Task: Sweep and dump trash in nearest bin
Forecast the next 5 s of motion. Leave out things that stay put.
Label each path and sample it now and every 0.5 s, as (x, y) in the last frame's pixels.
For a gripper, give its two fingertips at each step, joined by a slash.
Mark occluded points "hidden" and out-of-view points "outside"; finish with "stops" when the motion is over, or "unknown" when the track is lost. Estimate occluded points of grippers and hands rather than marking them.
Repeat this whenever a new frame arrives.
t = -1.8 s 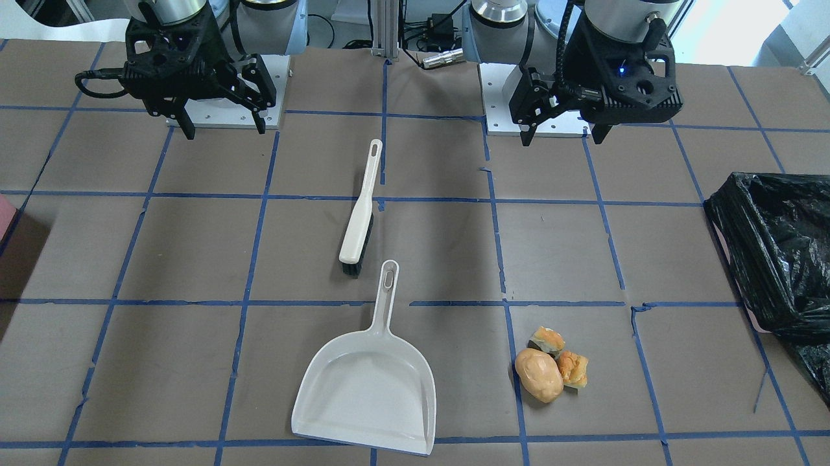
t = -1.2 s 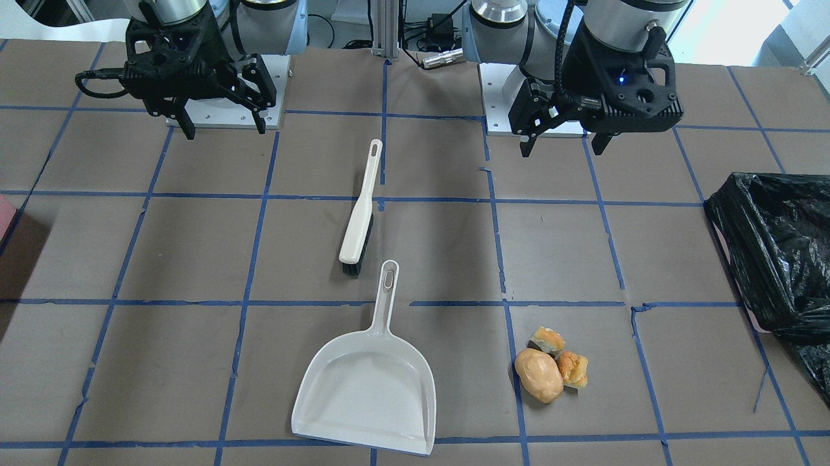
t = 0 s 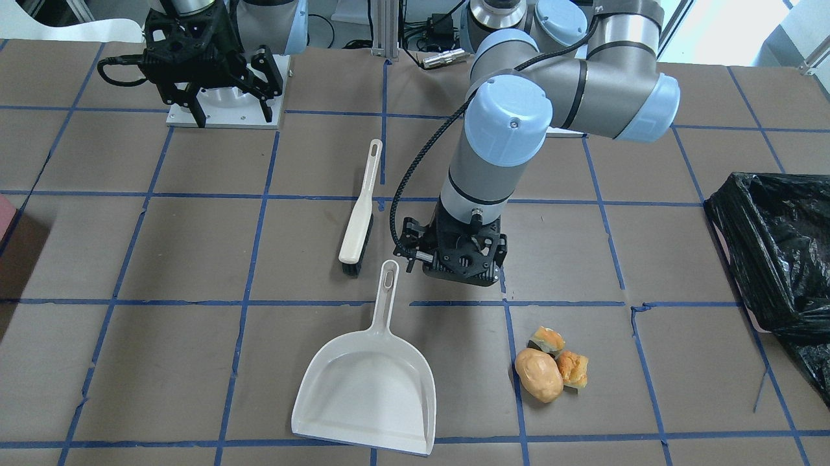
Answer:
white dustpan: (367, 377) (367, 377) (367, 377) (367, 377) (365, 377) (367, 380) (389, 388) (450, 375) (526, 351) (591, 330) (616, 324)
robot's left gripper: (469, 276)/(414, 267) (423, 290)/(372, 278) (407, 283)/(358, 275) (403, 284)/(357, 276) (398, 285)/(359, 278) (387, 288)/(370, 285) (406, 296)/(388, 292) (488, 281)/(469, 274) (582, 255)/(565, 245) (661, 248)/(645, 236) (699, 250)/(685, 237)
robot's right gripper: (268, 120)/(207, 125) (225, 131)/(158, 134) (188, 146)/(117, 149) (173, 148)/(101, 152) (175, 146)/(103, 150) (176, 145)/(104, 149) (177, 143)/(105, 147) (188, 137)/(118, 143) (257, 123)/(194, 127) (317, 119)/(258, 115) (345, 126)/(293, 119)

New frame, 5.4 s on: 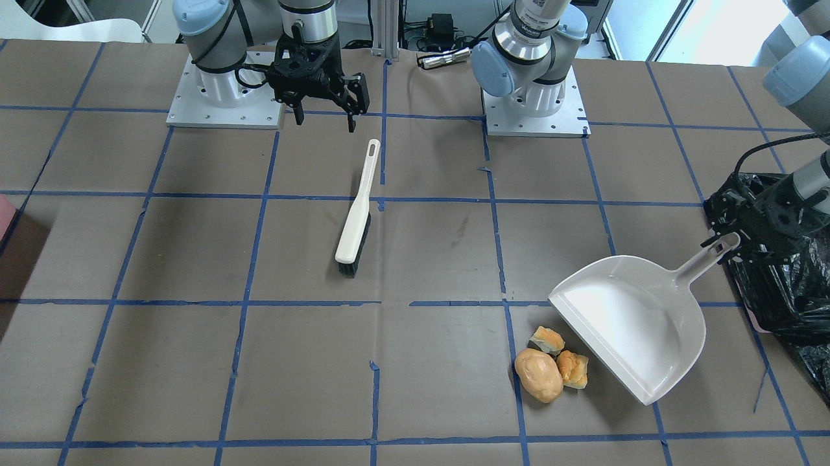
white hand brush: (358, 210) (358, 210) (358, 210) (358, 210) (358, 210) (358, 210) (358, 210) (372, 221) (386, 232) (406, 250) (446, 294)
white dustpan: (635, 320) (635, 325) (634, 330) (632, 334) (630, 334) (628, 334) (624, 334) (621, 333) (618, 331) stops
robot's left gripper: (714, 260)/(701, 246) (727, 268)/(715, 254) (728, 289)/(718, 273) (724, 297)/(714, 281) (725, 299)/(715, 283) (718, 302)/(709, 286) (714, 303)/(705, 287) (710, 304)/(701, 288) (708, 307)/(700, 291) stops
robot's right gripper: (351, 131)/(303, 124) (366, 141)/(322, 134) (374, 149)/(330, 141) (374, 152)/(331, 145) (380, 167)/(339, 159) (387, 171)/(347, 163) (385, 173)/(350, 166) (374, 174)/(361, 172) (380, 178)/(368, 176) (409, 197)/(396, 197) (453, 245)/(439, 247)

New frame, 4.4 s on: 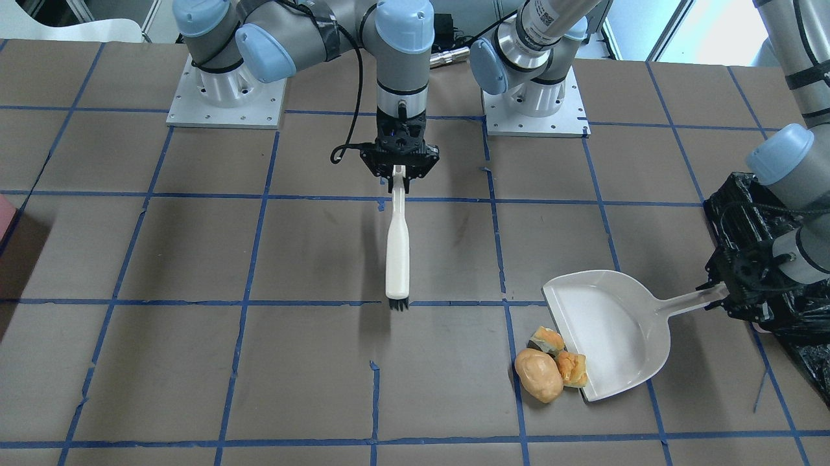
white hand brush: (398, 242) (438, 286) (478, 330) (513, 362) (532, 357) (551, 351) (553, 339) (495, 300) (438, 262) (389, 226) (380, 205)
white dustpan: (616, 330) (615, 330) (614, 330) (613, 330) (612, 330) (611, 330) (614, 329) (637, 324) (659, 319) (688, 305) (748, 253)
round brown bun: (538, 374) (538, 374) (538, 374) (543, 371) (564, 357) (584, 342) (606, 330) (633, 321) (659, 312) (692, 296) (754, 244)
small bread chunk: (547, 340) (546, 340) (545, 340) (547, 338) (554, 326) (562, 315) (573, 305) (596, 300) (618, 295) (648, 283) (710, 240)
golden bread chunk: (571, 369) (570, 369) (569, 369) (572, 369) (588, 367) (605, 366) (624, 363) (655, 356) (685, 348) (711, 342) hidden
robot's left gripper: (704, 306)/(697, 290) (703, 307)/(695, 291) (703, 308)/(695, 292) (701, 308)/(694, 292) (700, 308)/(692, 293) (700, 308)/(692, 293) (688, 308)/(681, 292) (684, 310)/(675, 294) (701, 295)/(691, 280) (743, 250)/(731, 236) (795, 192)/(781, 181)
robot's right gripper: (403, 191)/(389, 191) (444, 234)/(430, 235) (480, 285)/(467, 288) (498, 304)/(485, 307) (548, 276)/(535, 279) (563, 264)/(550, 268) (530, 284)/(517, 288) (466, 271)/(452, 274) (415, 220)/(400, 222) (377, 164)/(363, 166) (360, 138)/(347, 138)

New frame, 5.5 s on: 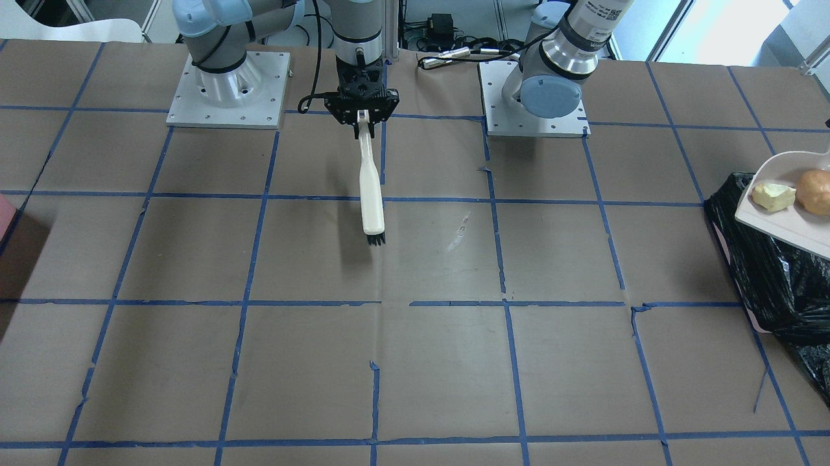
white hand brush: (371, 183) (384, 205) (384, 210) (382, 212) (379, 212) (376, 212) stops
white dustpan: (809, 201) (828, 178) (829, 179) (829, 184) (829, 191) (829, 197) (829, 195) (829, 194) (829, 192) (826, 209) (818, 245)
round brown bun: (817, 192) (829, 170) (829, 168) (829, 173) (829, 183) (829, 195) (820, 235) (810, 272) (809, 272) (808, 272) hidden
small bread chunk: (773, 195) (796, 172) (803, 176) (805, 184) (804, 191) (803, 198) hidden hidden hidden hidden hidden
robot's left gripper: outside/(824, 130) outside outside outside outside outside outside outside outside outside outside
robot's right gripper: (371, 137)/(358, 138) (383, 157)/(370, 159) (383, 164)/(371, 165) (383, 164)/(371, 165) (382, 165)/(370, 165) (388, 164)/(365, 165) (395, 167)/(356, 169) (393, 168)/(345, 169) (364, 169)/(308, 168) (265, 166)/(198, 160) (232, 161)/(163, 156)

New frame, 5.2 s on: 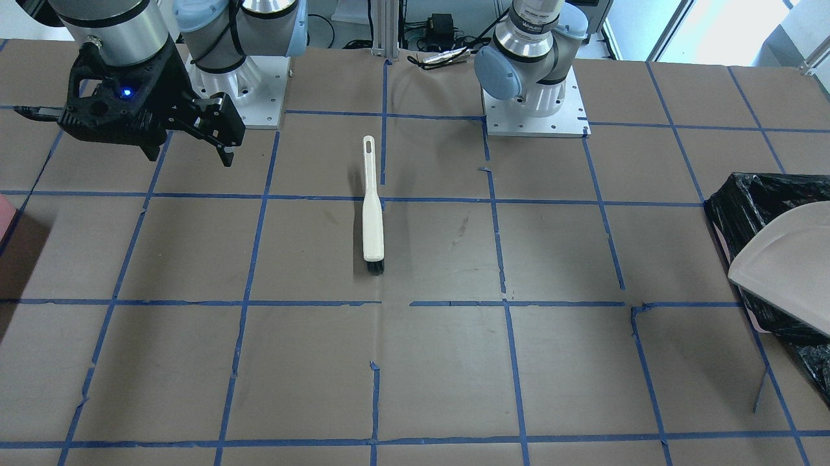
white hand brush: (372, 208) (371, 208) (370, 208) (369, 208) (367, 208) (366, 208) (359, 211) (349, 215) (340, 219) stops
white dustpan: (814, 263) (735, 317) (653, 352) (568, 375) (492, 387) (419, 396) (394, 392) (383, 385) (372, 378) stops
robot's left gripper: outside (829, 224)/(804, 213) (706, 260)/(684, 250) (608, 278)/(587, 271) (513, 283)/(494, 278) (434, 294)/(415, 292) (400, 294)/(382, 292) (381, 291)/(363, 290) (384, 286)/(365, 284) (425, 284)/(374, 282) (522, 225)/(465, 222)

